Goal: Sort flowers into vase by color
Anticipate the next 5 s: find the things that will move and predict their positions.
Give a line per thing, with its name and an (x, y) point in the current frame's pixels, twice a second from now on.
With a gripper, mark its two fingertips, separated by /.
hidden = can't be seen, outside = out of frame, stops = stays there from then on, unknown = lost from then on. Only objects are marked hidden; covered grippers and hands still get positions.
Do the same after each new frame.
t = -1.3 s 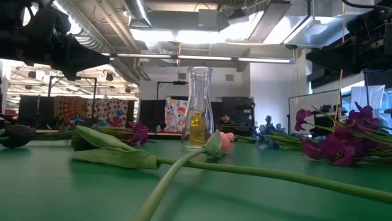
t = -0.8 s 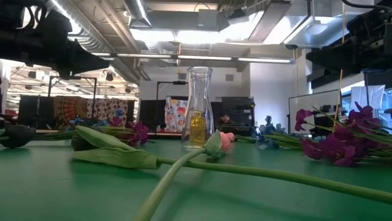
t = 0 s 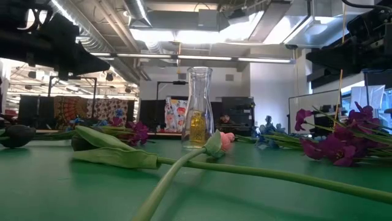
purple flower bunch: (114, 132) (114, 132) (114, 132) (114, 132) (114, 132) (114, 132) (114, 132) (115, 132) (115, 132) (117, 131) (131, 103)
robot's left gripper: (110, 66)/(110, 66) (107, 49)/(108, 44) (100, 85)/(102, 80) (79, 111)/(83, 106) (72, 121)/(75, 120) (66, 130)/(68, 130) (64, 136)/(65, 138) (68, 137)/(68, 138) (70, 136)/(71, 137) (72, 136)/(72, 136) (101, 104)/(101, 104)

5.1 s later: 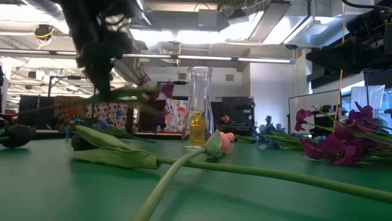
purple flower bunch: (135, 96) (139, 51) (147, 8) (178, 10) (195, 20) (199, 22) (205, 28) (219, 42) stops
robot's left gripper: (108, 97)/(108, 97) (133, 49)/(133, 48) outside outside outside (201, 7)/(201, 5) (199, 22)/(200, 14) (174, 26)/(176, 17) (151, 26)/(150, 14) (140, 37)/(137, 28) (130, 26)/(127, 14)
robot's right gripper: (307, 56)/(307, 56) (307, 56)/(307, 56) (307, 56)/(307, 56) (307, 56)/(307, 56) (307, 56)/(307, 56) (307, 56)/(307, 56) (307, 56)/(307, 56) (307, 56)/(307, 56) (307, 56)/(307, 56) (307, 56)/(307, 56) (315, 21)/(315, 21)

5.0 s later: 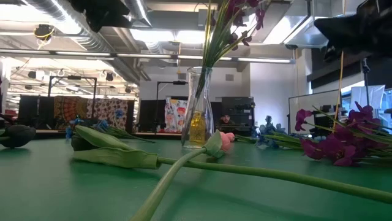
robot's left gripper: (130, 26)/(127, 14) (125, 32)/(124, 22) (125, 32)/(124, 22) (125, 33)/(127, 22) (143, 23)/(144, 6) (140, 35)/(143, 16) (141, 40)/(145, 25) (130, 50)/(132, 34) (125, 65)/(125, 42) (113, 90)/(116, 75) (134, 36)/(137, 20)
robot's right gripper: (315, 21)/(315, 21) (303, 37)/(302, 37) (288, 35)/(288, 35) (297, 48)/(294, 57) (310, 66)/(307, 76) (324, 66)/(320, 77) (334, 28)/(324, 42) (340, 49)/(330, 61) (337, 49)/(328, 61) (323, 21)/(312, 38) (303, 60)/(294, 75)

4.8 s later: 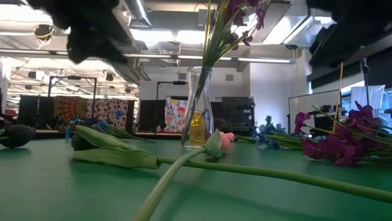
robot's left gripper: (127, 61)/(129, 44) (135, 31)/(138, 14) (135, 31)/(138, 15) (135, 31)/(138, 15) (136, 30)/(138, 14) stops
robot's right gripper: (318, 54)/(308, 67) (272, 70)/(269, 89) (233, 100)/(236, 114) (222, 122)/(225, 130) (214, 125)/(218, 132) (217, 129)/(217, 130) (218, 130)/(218, 131) (214, 118)/(217, 125) (216, 129)/(218, 135) (219, 133)/(219, 133) (217, 119)/(217, 119)

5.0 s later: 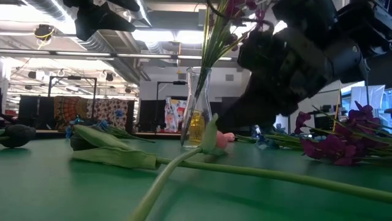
pink tulip: (175, 161) (178, 136) (207, 101) (233, 98) (276, 143) (293, 161) (293, 161) (291, 159) (287, 156) (292, 122) hidden
robot's left gripper: (134, 29)/(137, 11) (130, 22)/outside (159, 16)/outside (185, 29)/outside (188, 19)/outside (186, 18)/outside (187, 19)/outside (188, 21)/outside (188, 21)/outside (188, 21)/outside (193, 3)/outside
robot's right gripper: (217, 119)/(217, 119) (231, 75)/(230, 75) (244, 19)/(244, 19) outside outside (269, 90)/(268, 96) (246, 130)/(255, 140) (233, 149)/(246, 157) (245, 137)/(248, 142) (258, 105)/(258, 106) outside

